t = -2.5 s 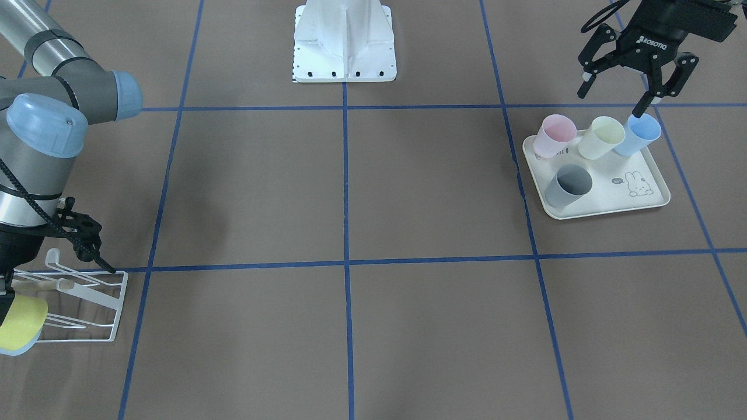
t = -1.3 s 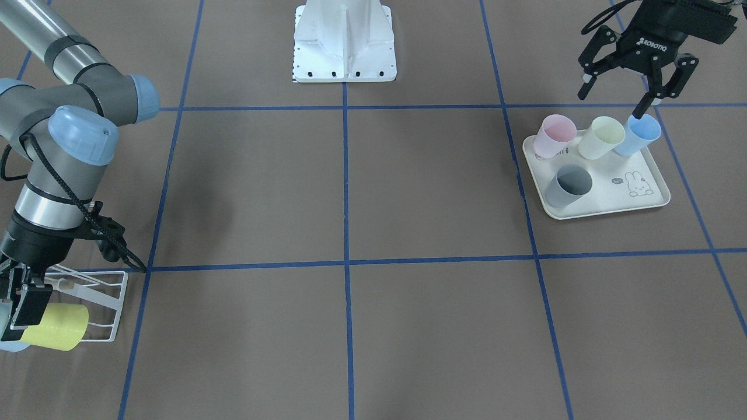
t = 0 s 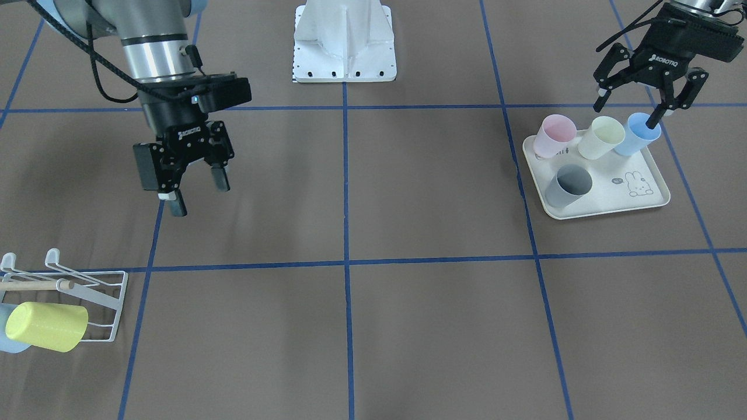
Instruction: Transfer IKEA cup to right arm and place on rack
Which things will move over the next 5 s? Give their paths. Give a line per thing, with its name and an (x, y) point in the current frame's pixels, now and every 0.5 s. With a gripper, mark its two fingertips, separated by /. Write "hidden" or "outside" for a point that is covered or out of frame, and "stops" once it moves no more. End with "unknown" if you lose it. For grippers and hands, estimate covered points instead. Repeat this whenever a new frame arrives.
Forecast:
grey cup: (568, 187) (568, 187) (568, 187) (568, 187) (568, 187) (568, 187) (566, 186) (563, 183) (542, 158) (520, 133) (479, 108)
robot's left gripper: (646, 127)/(598, 111) (650, 150)/(605, 136) (639, 175)/(596, 163) (623, 186)/(582, 174) (614, 187)/(575, 175) (605, 188)/(578, 180) (590, 186)/(580, 183) (583, 184)/(582, 184) (581, 179)/(580, 178) (565, 142)/(564, 142) (504, 110)/(503, 109)
robot's right gripper: (218, 194)/(180, 217) (306, 135)/(267, 160) (333, 120)/(297, 145) (356, 100)/(325, 128) (370, 85)/(344, 118) (370, 86)/(345, 119) (370, 87)/(344, 120) (370, 87)/(344, 120) (369, 88)/(343, 121) (377, 99)/(355, 134) (384, 110)/(368, 146)

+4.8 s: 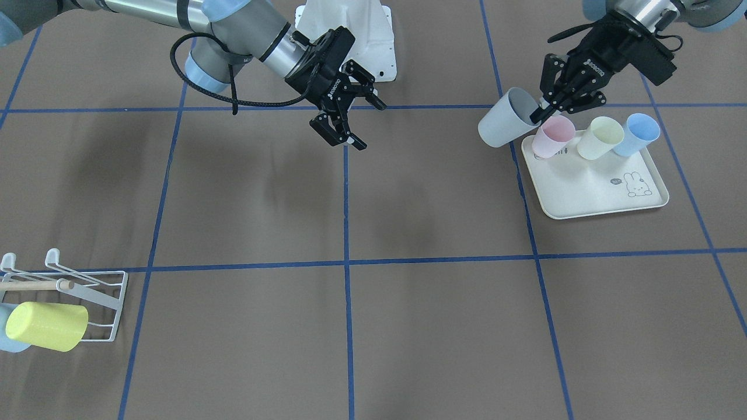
grey cup: (508, 118) (440, 94) (407, 88) (399, 96) (393, 100) (392, 99) (391, 98) (364, 128) (330, 165) (305, 192) hidden
robot's left gripper: (535, 122)/(534, 122) (459, 96)/(459, 95) (424, 98)/(423, 97) (419, 106)/(418, 105) (418, 108)/(417, 107) (418, 108)/(417, 107) (427, 113)/(411, 98) (472, 128)/(440, 102) (556, 142)/(520, 120) (636, 132)/(594, 111) (686, 123)/(639, 103)
robot's right gripper: (382, 109)/(364, 145) (386, 105)/(372, 141) (391, 95)/(378, 131) (392, 92)/(379, 129) (392, 92)/(380, 128) (393, 97)/(384, 125) (391, 98)/(382, 125) (380, 112)/(370, 138) (345, 162)/(329, 187) (276, 193)/(255, 215) (115, 238)/(91, 265)

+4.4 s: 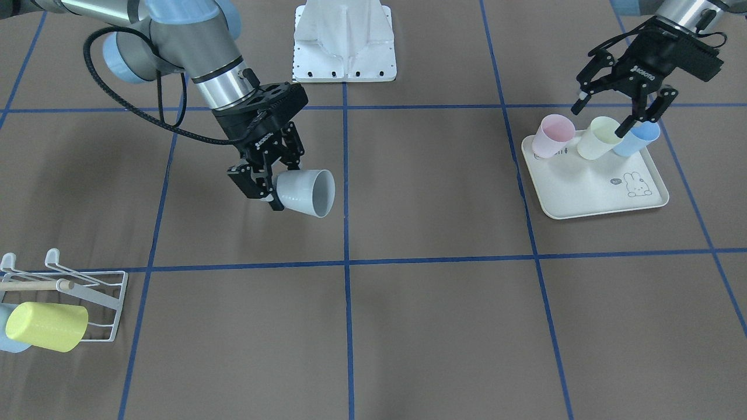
robot's left gripper: (616, 135)/(575, 114) (680, 125)/(634, 105) (689, 122)/(642, 102) stops
robot's right gripper: (303, 184)/(284, 207) (167, 226)/(144, 250) outside outside outside outside outside outside outside outside outside

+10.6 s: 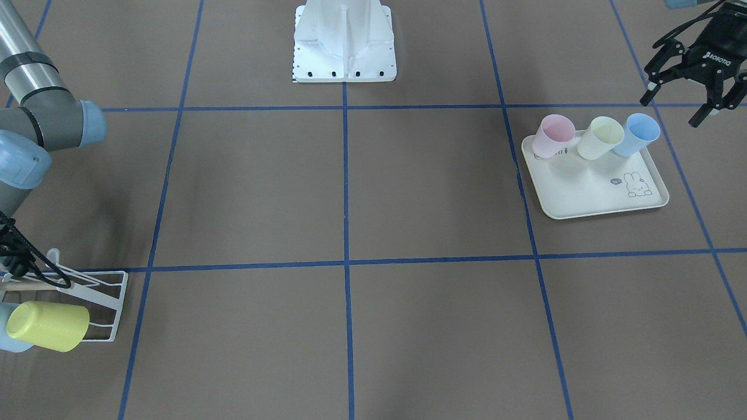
robot's left gripper: (690, 125)/(644, 105) (690, 125)/(644, 105) (690, 125)/(644, 105) (690, 124)/(645, 105) (694, 124)/(647, 106) (703, 127)/(655, 112) (716, 118)/(668, 107) (708, 127)/(665, 117) (681, 130)/(645, 120) (664, 132)/(647, 126) (659, 133)/(648, 130)
robot's right gripper: outside outside outside outside (28, 253)/(3, 283) (138, 194)/(96, 225) (240, 139)/(206, 173) (288, 108)/(265, 144) (295, 97)/(275, 135) stops

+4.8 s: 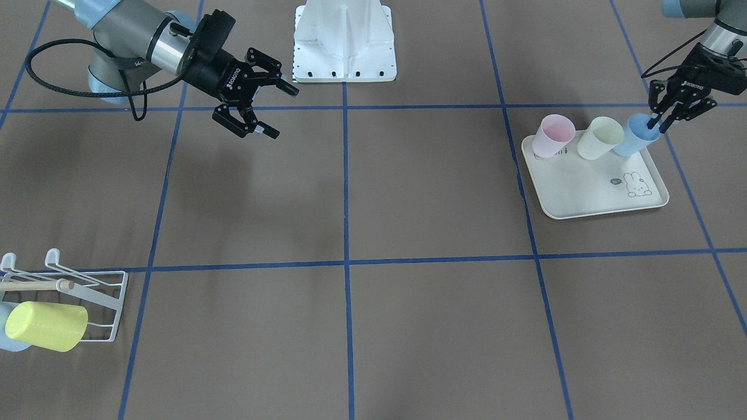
blue cup: (637, 134) (628, 133) (620, 132) (618, 132) (617, 132) (616, 132) (616, 132) (624, 125) (634, 117) (644, 109) (598, 80)
pale green cup: (601, 138) (592, 139) (584, 140) stops
robot's left gripper: (661, 132)/(648, 128) (658, 134)/(646, 130) (659, 137)/(642, 130) (654, 136)/(637, 129) (650, 135)/(633, 128) (648, 138)/(633, 132) (642, 138)/(632, 133) (636, 136)/(630, 133) (639, 132)/(638, 132) (671, 110)/(670, 109) (659, 67)/(659, 67)
robot's right gripper: (297, 96)/(279, 134) (296, 96)/(279, 134) (296, 96)/(278, 134) (295, 96)/(278, 134) (295, 96)/(278, 134) (294, 98)/(276, 136) (293, 99)/(276, 137) (294, 101)/(276, 139) (300, 104)/(283, 141) (318, 93)/(304, 131) (328, 91)/(316, 128)

